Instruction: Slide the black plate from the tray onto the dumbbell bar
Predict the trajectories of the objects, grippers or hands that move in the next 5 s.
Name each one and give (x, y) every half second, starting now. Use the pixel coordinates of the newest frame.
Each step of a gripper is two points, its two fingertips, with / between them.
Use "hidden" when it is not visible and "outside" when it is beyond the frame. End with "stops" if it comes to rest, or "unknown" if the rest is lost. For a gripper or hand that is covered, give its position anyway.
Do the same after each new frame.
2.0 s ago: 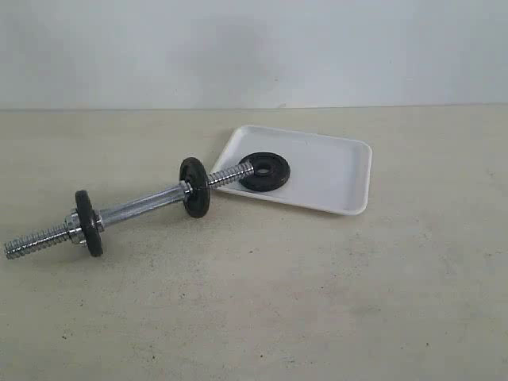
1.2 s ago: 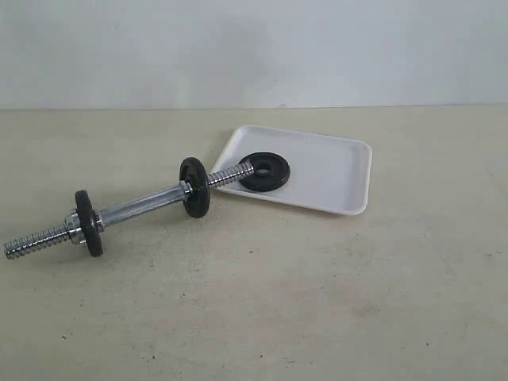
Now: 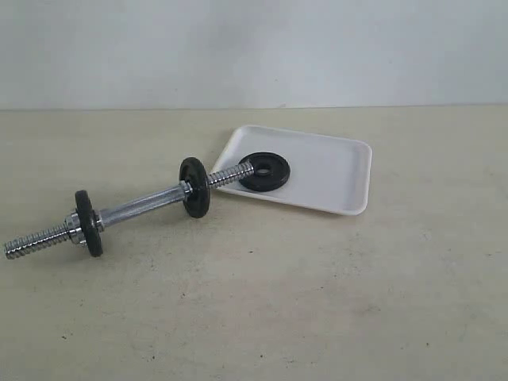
robot's left gripper: outside outside outside outside outside outside outside outside (8, 104)/(12, 106) (94, 98)/(157, 131) (139, 158)/(170, 220)

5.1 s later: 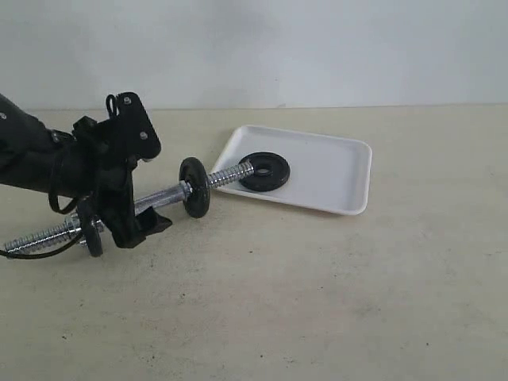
chrome dumbbell bar with two plates: (139, 206) (139, 206) (139, 206) (139, 206) (139, 207) (139, 208) (139, 209) (146, 218) (152, 211) (154, 214) (156, 217)
robot's left gripper: (141, 164)/(167, 227) (137, 172)/(163, 233) (148, 161)/(180, 215) (151, 179)/(181, 232) (151, 185)/(181, 238) (160, 200)/(172, 222) (161, 203)/(169, 216) (171, 208)/(179, 220) (176, 199)/(185, 211) (180, 207)/(189, 217) (181, 198)/(191, 209)

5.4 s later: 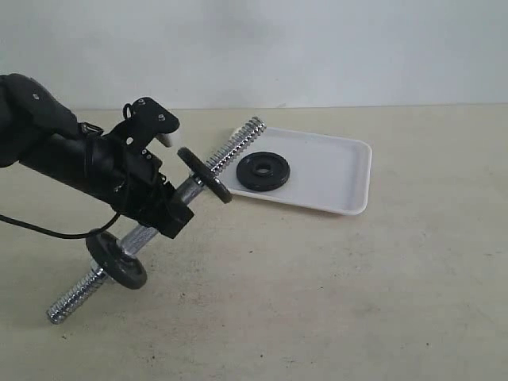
chrome dumbbell bar with two plates: (158, 219) (152, 211) (145, 202) (128, 198) (128, 198) (128, 198) (112, 195) (91, 191) stops
robot's left gripper: (182, 204)/(192, 215) (182, 205)/(192, 216) (166, 185)/(178, 193) (147, 181)/(160, 187) (147, 181)/(160, 187) (147, 181)/(160, 188) (144, 180)/(157, 187) (109, 173)/(123, 178) stops
robot's right gripper: outside outside outside (463, 89)/(464, 88) (407, 44)/(408, 44) (379, 149)/(379, 149) (324, 131)/(325, 131) (242, 147)/(294, 119) (237, 152)/(292, 125) (231, 164)/(284, 145) (234, 164)/(287, 152)

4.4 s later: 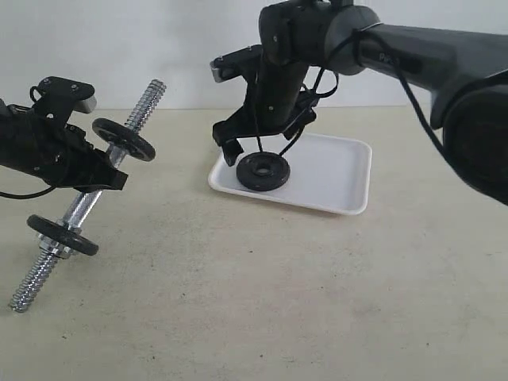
black weight plate: (264, 171) (264, 171) (264, 171) (274, 168) stops
robot's right gripper: (231, 161)/(284, 138) (236, 166)/(289, 153) (239, 179)/(291, 166) (246, 175)/(297, 161) (245, 179)/(297, 164) (246, 180)/(297, 164) (248, 176)/(301, 161) (248, 175)/(301, 162) (250, 178)/(303, 164) (253, 177)/(299, 165) (253, 177)/(298, 165)

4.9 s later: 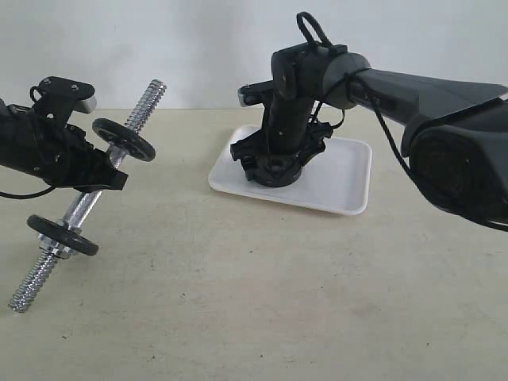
chrome dumbbell bar with two plates: (91, 191) (90, 194) (89, 196) (88, 198) (88, 198) (88, 198) (88, 198) (90, 195) (92, 193) (97, 186) (107, 178)
black weight plate: (275, 168) (274, 151) (273, 134) (273, 113) (262, 120) (256, 130) (261, 141) (254, 119) (247, 98) (232, 86) (213, 88)
robot's left gripper: (109, 173)/(123, 178) (109, 174)/(123, 179) (109, 174)/(123, 180) (108, 179)/(121, 185) (108, 179)/(121, 185) (108, 179)/(121, 185) (108, 179)/(121, 185) (108, 179)/(120, 186) (110, 179)/(120, 189) (124, 164)/(133, 176) (129, 163)/(137, 175)
robot's right gripper: (253, 177)/(299, 165) (258, 176)/(304, 164) (259, 149)/(307, 142) (248, 116)/(295, 110) (241, 115)/(289, 102) (233, 139)/(277, 122) (232, 158)/(268, 135) (227, 120)/(262, 114) (232, 86)/(272, 106) (198, 69)/(239, 103) (187, 64)/(227, 101)

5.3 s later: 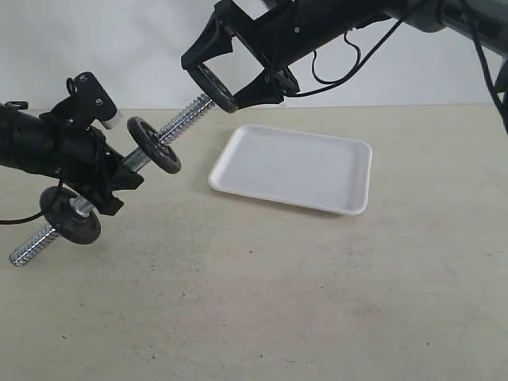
chrome dumbbell bar with two plates: (113, 179) (115, 172) (113, 169) (121, 171) (124, 170) (127, 168) (126, 170) (124, 173) (121, 173) (124, 173) (126, 172)
black weight plate: (212, 87) (214, 83) (214, 85) (212, 90) (195, 109) (185, 121) (192, 116) (207, 104) (260, 81) (244, 71) (234, 65)
robot's left gripper: (134, 164)/(142, 177) (136, 155)/(145, 168) (134, 152)/(143, 165) (142, 156)/(150, 169) (145, 154)/(154, 166) (147, 154)/(155, 167) (147, 154)/(156, 167) (147, 156)/(155, 168) (140, 155)/(149, 167) (140, 155)/(149, 167) (147, 156)/(156, 168)
robot's right gripper: (187, 64)/(227, 101) (187, 62)/(228, 100) (187, 62)/(228, 99) (187, 66)/(228, 103) (162, 86)/(207, 114) (150, 107)/(199, 125) (148, 107)/(200, 125) (167, 100)/(212, 119) (230, 68)/(270, 93) (213, 51)/(254, 79) (206, 43)/(248, 73)

